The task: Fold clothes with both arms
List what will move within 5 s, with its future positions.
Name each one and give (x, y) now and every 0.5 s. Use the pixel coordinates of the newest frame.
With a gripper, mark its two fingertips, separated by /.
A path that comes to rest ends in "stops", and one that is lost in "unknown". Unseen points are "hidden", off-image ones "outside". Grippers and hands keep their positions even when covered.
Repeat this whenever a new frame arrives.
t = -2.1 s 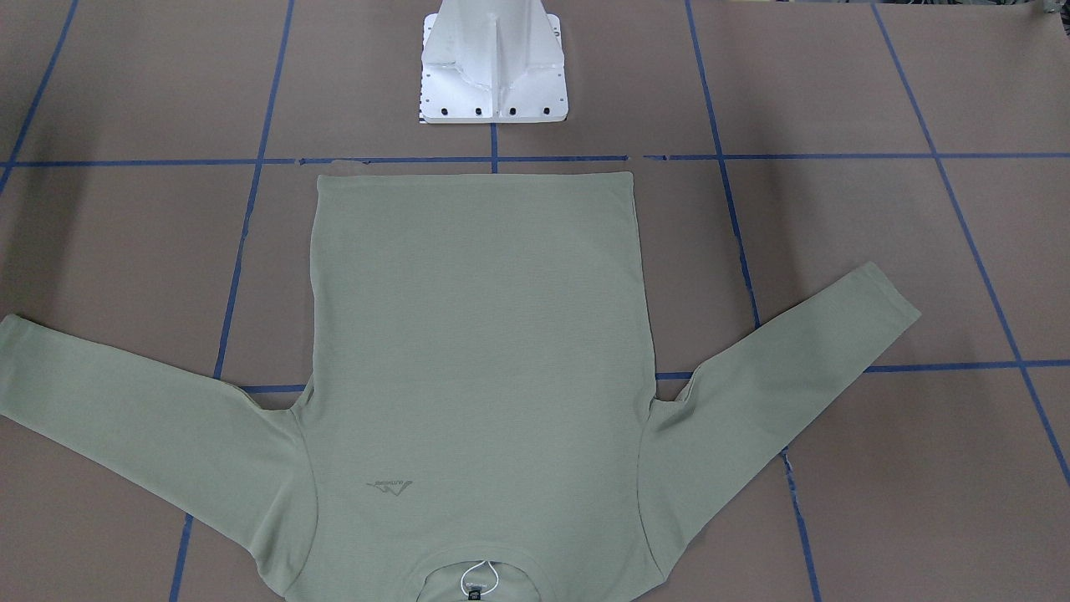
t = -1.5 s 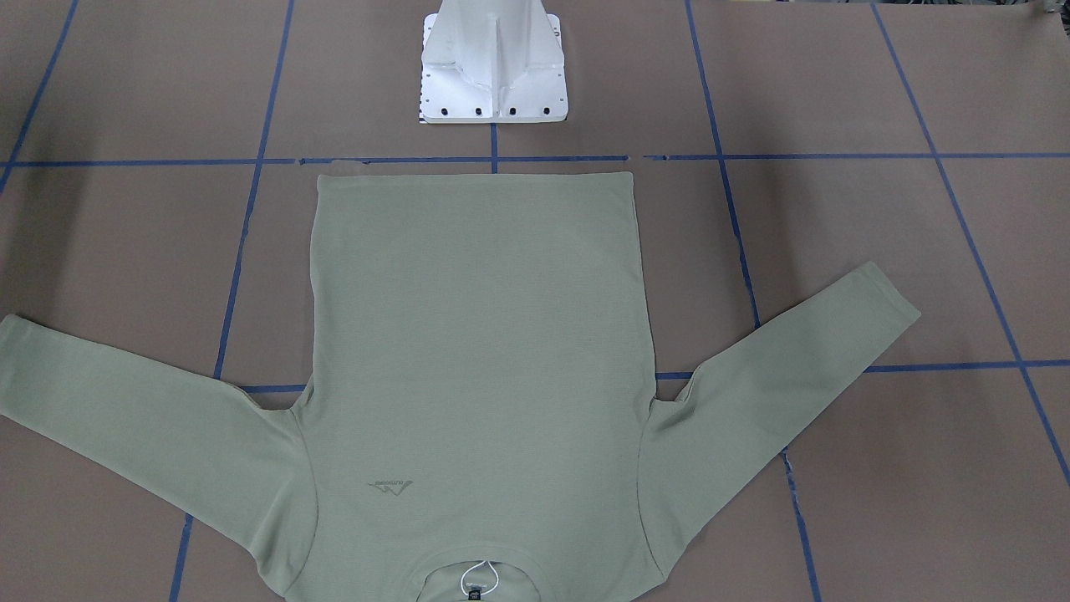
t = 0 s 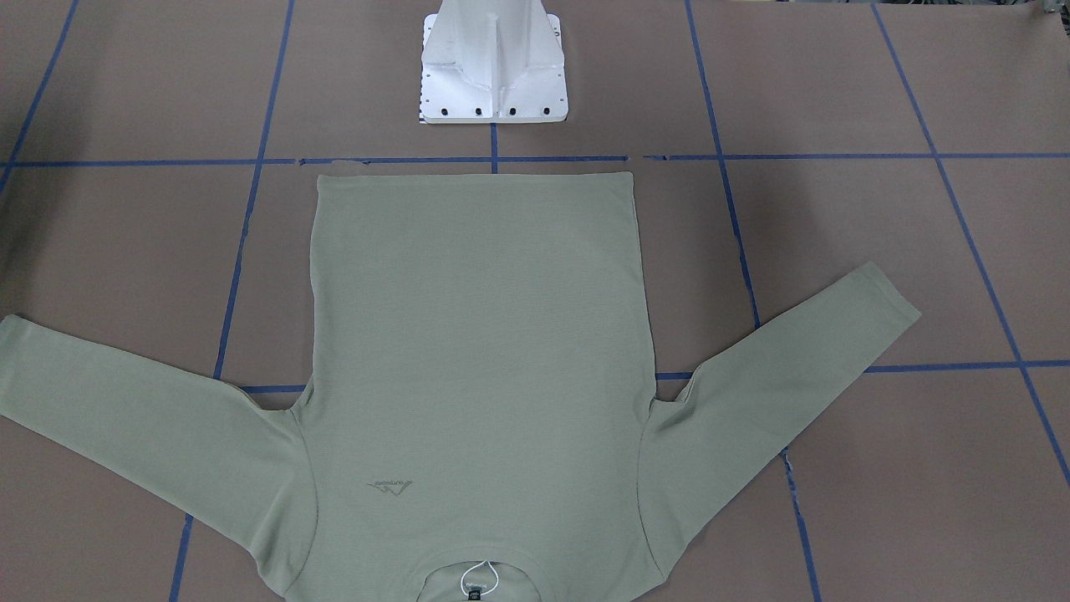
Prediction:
robot's right gripper: outside outside outside (5, 345)/outside (13, 342)/outside (13, 342)/outside (6, 348)/outside outside (6, 351)/(4, 352) (60, 351)/(58, 352) (198, 378)/(196, 378)

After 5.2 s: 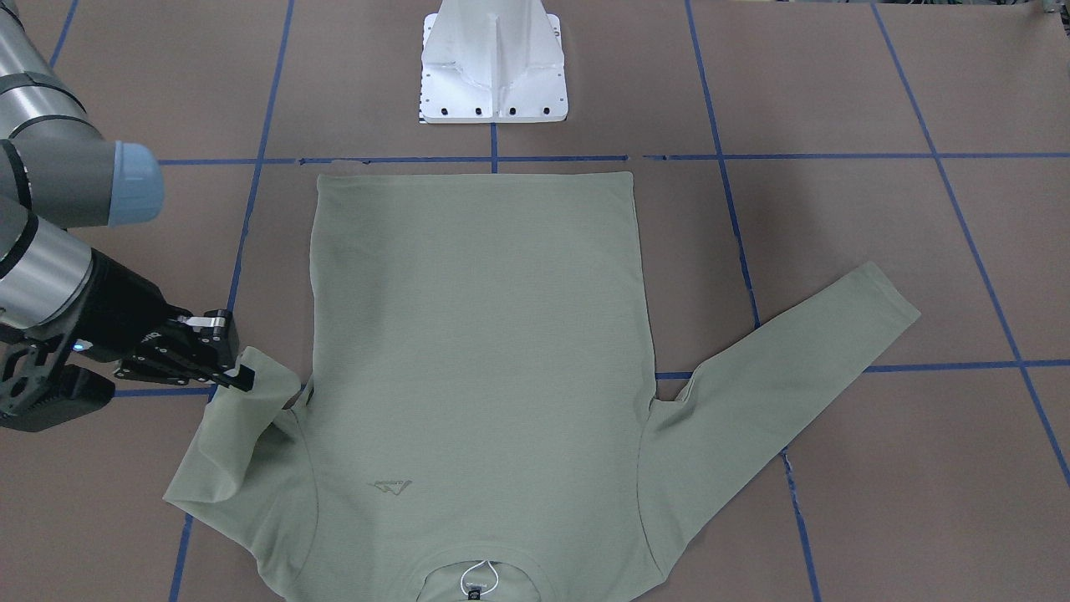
robot's left gripper: outside outside outside outside outside outside outside (1037, 321)/(980, 321) (938, 296)/(892, 307) (917, 289)/(875, 305) (921, 290)/(880, 307)
robot's right gripper: (247, 384)/(246, 385) (424, 394)/(422, 395) (574, 363)/(572, 364) (593, 349)/(591, 350) (628, 374)/(624, 375) (683, 365)/(627, 391) (676, 359)/(608, 379) (578, 332)/(504, 337) (436, 327)/(358, 326) (344, 301)/(264, 304) (333, 296)/(253, 300)

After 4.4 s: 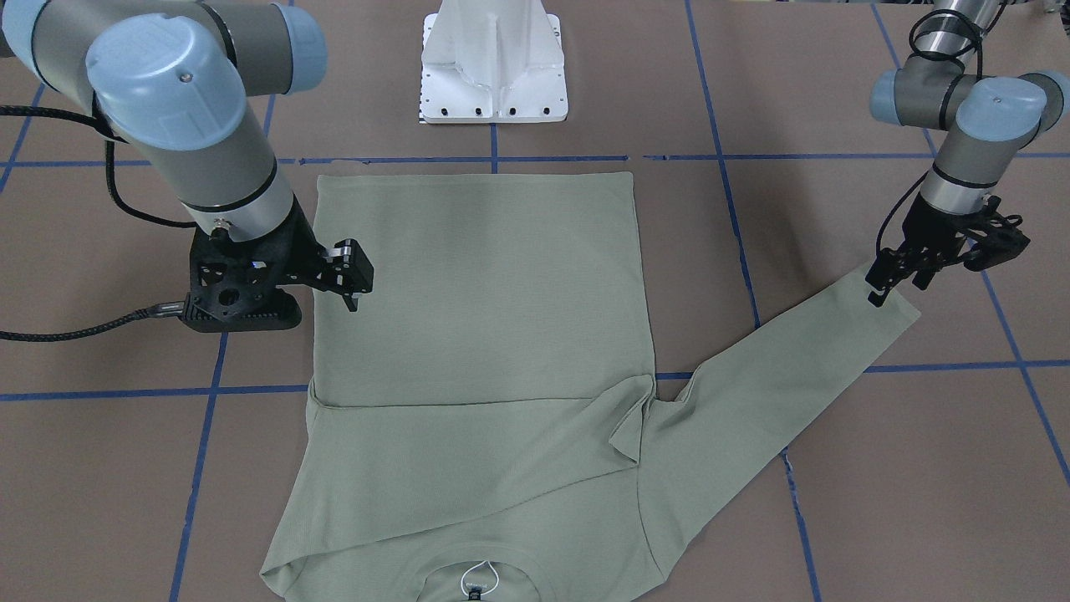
green long-sleeved shirt: (513, 403) (513, 403) (513, 403) (513, 403) (513, 403) (513, 403) (513, 403) (511, 403) (506, 404) (498, 405) (489, 404)
robot's left gripper: (915, 290)/(873, 305) (922, 290)/(881, 307) (917, 289)/(876, 305) (914, 288)/(873, 304) (901, 290)/(870, 304) (895, 290)/(868, 302) (882, 292)/(879, 294) (865, 280)/(863, 280) (796, 299)/(794, 299) (731, 342)/(729, 343) (580, 372)/(579, 374)
robot's right gripper: (354, 306)/(274, 309) (334, 297)/(254, 301) (332, 294)/(252, 299) (330, 294)/(250, 298) (331, 294)/(251, 298) (331, 294)/(251, 298) (330, 293)/(250, 297) (315, 298)/(235, 301) (245, 307)/(163, 312) (139, 299)/(55, 306) (89, 287)/(9, 294)

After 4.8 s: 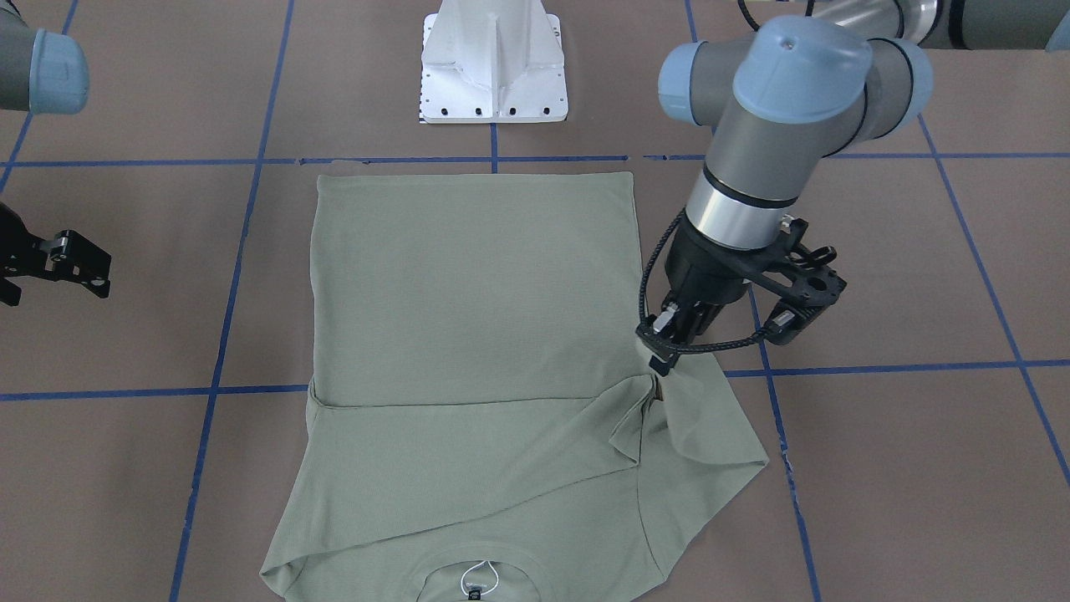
robot's left gripper: (659, 370)/(658, 371) (449, 345)/(447, 347) (350, 311)/(349, 313) (327, 319)/(325, 320) (311, 295)/(298, 301) (338, 286)/(279, 307) (394, 306)/(334, 321) (522, 260)/(464, 264) (626, 201)/(565, 198) (639, 193)/(578, 188) (640, 191)/(578, 186)
robot's right gripper: (104, 291)/(21, 298) (73, 281)/outside (58, 279)/outside (59, 281)/outside (61, 282)/outside (73, 277)/outside (106, 274)/(34, 285) (202, 268)/(140, 274) (297, 218)/(243, 219) (340, 196)/(290, 196) (345, 190)/(302, 190)

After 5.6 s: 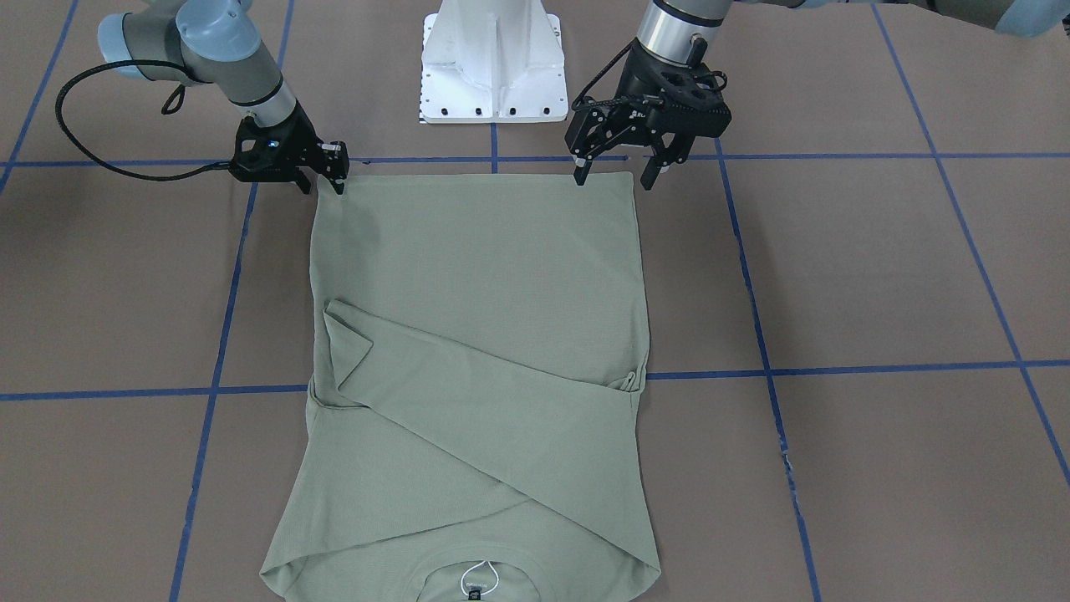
robot's left gripper: (642, 189)/(580, 184) (642, 188)/(580, 183) (641, 189)/(580, 184) (630, 182)/(574, 181) (628, 160)/(577, 166) (647, 180)/(599, 190) (651, 187)/(606, 198) (651, 188)/(607, 198) (651, 187)/(610, 195) (644, 180)/(603, 187) (638, 182)/(608, 187)
robot's right gripper: (343, 191)/(309, 191) (337, 190)/(318, 190) (330, 188)/(329, 188) (337, 178)/(336, 178) (339, 176)/(337, 176) (336, 179)/(335, 179) stops

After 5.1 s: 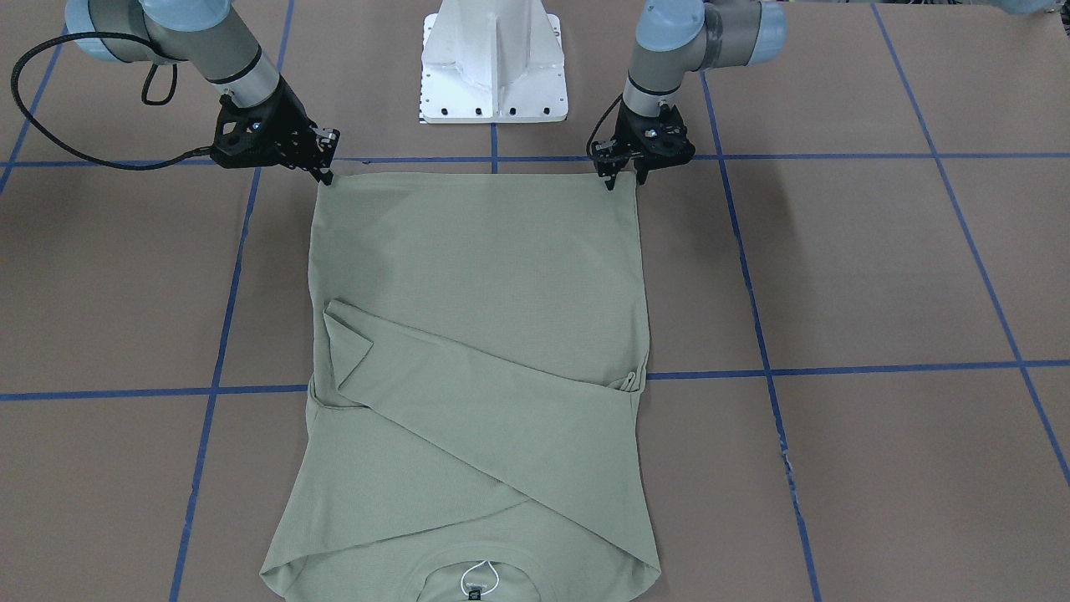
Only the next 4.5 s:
green long-sleeved shirt: (475, 398) (475, 398) (475, 397) (472, 389) (471, 372) (474, 342) (477, 312) (479, 305) (480, 331) (481, 351)
robot's left gripper: (637, 183)/(609, 187) (630, 183)/(613, 186) (622, 180)/(615, 182) (618, 169)/(615, 169) (610, 123)/(608, 123) (602, 38)/(599, 38) (610, 42)/(607, 42) (646, 119)/(644, 119) (676, 206)/(673, 207) (678, 297)/(675, 298)
robot's right gripper: (329, 182)/(328, 182) (326, 182)/(325, 183) (324, 184)/(322, 184) (320, 179)/(318, 179) (299, 135)/(297, 135) (292, 65)/(290, 65) (295, 91)/(293, 91) (291, 180)/(289, 181) (283, 283)/(281, 283) (280, 365)/(278, 365)

